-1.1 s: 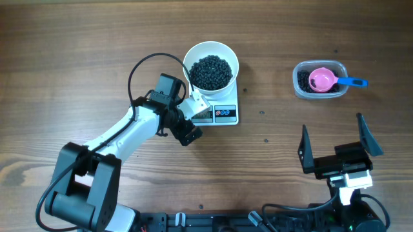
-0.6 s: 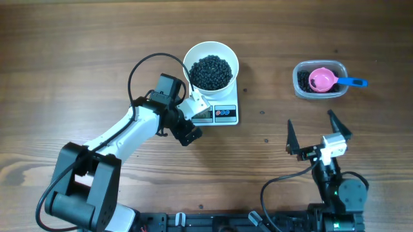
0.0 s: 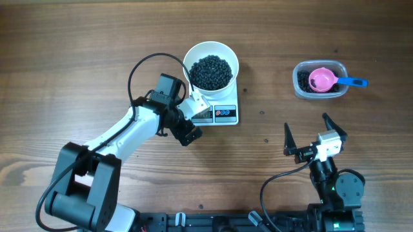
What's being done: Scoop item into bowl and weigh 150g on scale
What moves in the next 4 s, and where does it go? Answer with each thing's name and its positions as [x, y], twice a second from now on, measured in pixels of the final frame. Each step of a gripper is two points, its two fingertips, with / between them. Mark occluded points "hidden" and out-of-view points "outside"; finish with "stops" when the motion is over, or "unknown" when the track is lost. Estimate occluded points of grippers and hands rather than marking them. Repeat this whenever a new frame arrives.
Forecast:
robot's left gripper: [186, 112]/[201, 136] [186, 112]/[201, 136] [186, 112]/[201, 136] [180, 116]/[196, 144] [122, 91]/[160, 123] [80, 105]/[116, 108] [87, 114]/[114, 112] [96, 128]/[118, 116] [99, 128]/[127, 119]

